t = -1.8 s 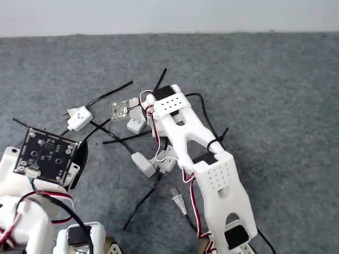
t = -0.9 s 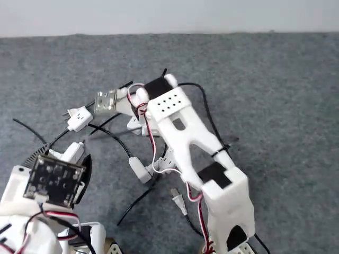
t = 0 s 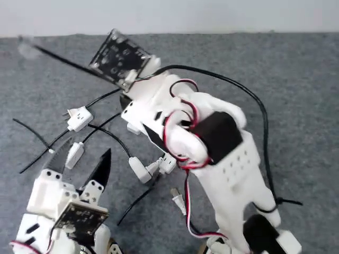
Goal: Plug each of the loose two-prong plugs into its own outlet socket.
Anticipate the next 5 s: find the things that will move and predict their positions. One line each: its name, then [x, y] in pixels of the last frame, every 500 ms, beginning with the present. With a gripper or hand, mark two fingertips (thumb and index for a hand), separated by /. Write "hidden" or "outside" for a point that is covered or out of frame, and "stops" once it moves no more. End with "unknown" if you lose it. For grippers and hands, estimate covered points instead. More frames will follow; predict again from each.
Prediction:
white two-prong plug with black cord: [87, 71] [63, 69] [52, 97] [63, 126] [91, 146] hidden hidden [214, 169] stops
left gripper: [74, 136]/[110, 148] [96, 126]/[128, 146] [106, 129]/[137, 154] [107, 129]/[137, 157] [108, 124]/[137, 154] [100, 120]/[129, 144] [83, 118]/[114, 133] [70, 123]/[105, 134] [71, 126]/[106, 136] [70, 128]/[105, 138] [69, 130]/[104, 140]
right gripper: [119, 84]/[117, 88] [100, 82]/[97, 87] [87, 104]/[85, 109] [86, 120]/[84, 129] [96, 122]/[92, 139] [105, 120]/[101, 134] [127, 104]/[119, 120] [153, 115]/[144, 131] [171, 128]/[160, 143] [198, 137]/[188, 152] [223, 147]/[213, 162]

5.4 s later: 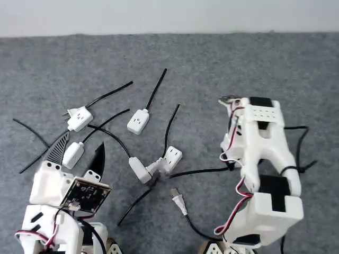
white two-prong plug with black cord: [214, 169] [214, 169] [214, 167] [206, 160] [205, 163] [205, 165] [205, 165] [205, 164] [205, 166] [197, 164] [193, 155]
left gripper: [69, 131]/[104, 142] [71, 134]/[104, 144] [71, 134]/[104, 145] [72, 135]/[105, 146] [72, 135]/[105, 146] [72, 135]/[105, 146] [73, 136]/[105, 147] [73, 137]/[105, 148] stops
right gripper: [240, 157]/[231, 170] [241, 161]/[233, 177] [235, 161]/[229, 169] [221, 154]/[218, 158] [219, 155]/[216, 159] [221, 157]/[220, 161] [221, 155]/[222, 158] [220, 154]/[224, 156] [219, 154]/[224, 156] [209, 147]/[213, 149] [198, 135]/[197, 137]

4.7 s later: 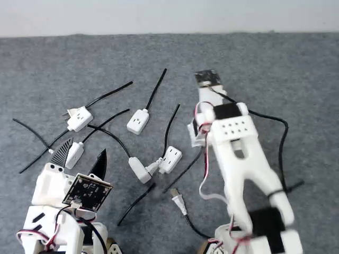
white two-prong plug with black cord: [192, 162] [194, 151] [188, 168] hidden hidden hidden [183, 179] [172, 174] [163, 159] [171, 158] [177, 152]
left gripper: [73, 138]/[105, 148] [77, 138]/[110, 149] [94, 131]/[129, 147] [112, 137]/[146, 160] [123, 141]/[151, 169] [131, 142]/[156, 169] [139, 144]/[162, 172] [137, 142]/[160, 171] [130, 140]/[155, 168] [121, 141]/[149, 167] [117, 143]/[147, 166]
right gripper: [202, 143]/[207, 144] [195, 129]/[191, 132] [179, 158]/[176, 162] [172, 177]/[169, 181] [171, 178]/[169, 182] [174, 176]/[172, 180] [177, 174]/[175, 179] [167, 169]/[165, 174] [156, 155]/[153, 160] [163, 153]/[161, 158] [167, 152]/[165, 156]

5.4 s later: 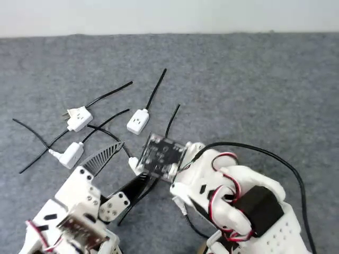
white three-prong plug with black cord: [94, 102] [94, 102] [94, 102] [94, 102] [94, 102] [94, 102] [94, 102] [94, 102] [89, 99] [82, 96] hidden
left gripper: [124, 142]/[152, 169] [128, 139]/[152, 166] [131, 139]/[153, 166] [127, 137]/[151, 163] [116, 130]/[143, 151] [95, 116]/[127, 125] [95, 115]/[127, 123] [97, 115]/[128, 123] stops
right gripper: [166, 158]/[164, 162] [164, 168]/[162, 172] [165, 171]/[163, 175] [164, 169]/[162, 173] [167, 164]/[164, 168] [174, 155]/[172, 159] [174, 159]/[172, 163] [181, 154]/[177, 158] stops
human hand: outside outside outside outside outside outside outside outside [49, 107]/[57, 112] [59, 99]/[66, 107] outside

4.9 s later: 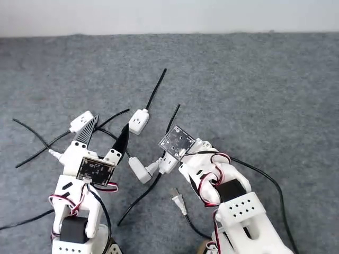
white two-prong plug with black cord: hidden hidden hidden hidden hidden [220, 165] [222, 176] [220, 178] stops
right gripper: [181, 156]/[177, 160] [181, 157]/[177, 160] [180, 158]/[177, 162] [183, 159]/[180, 162] [196, 158]/[193, 162] [206, 159]/[202, 165] [202, 163]/[194, 175] [201, 165]/[193, 177] [197, 168]/[190, 180] [193, 174]/[188, 185] [193, 176]/[188, 186]

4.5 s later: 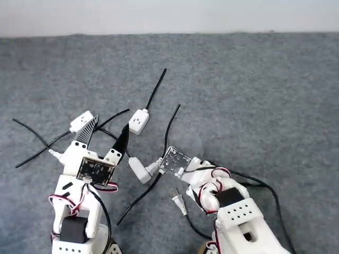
left gripper: [99, 115]/[129, 123] [99, 115]/[129, 123] [99, 115]/[129, 123] [99, 115]/[129, 123] [99, 115]/[129, 123] [99, 115]/[129, 123] [99, 115]/[129, 123] [99, 115]/[129, 123] [114, 120]/[144, 132] [126, 123]/[156, 139] [123, 119]/[152, 136]
right gripper: [193, 174]/[188, 185] [193, 176]/[188, 186] [193, 174]/[190, 180] [194, 172]/[192, 177] [194, 172]/[192, 176] [193, 172]/[191, 176] [192, 174]/[190, 178] [191, 170]/[189, 175] [179, 157]/[177, 161] [168, 145]/[166, 149] [159, 139]/[157, 144]

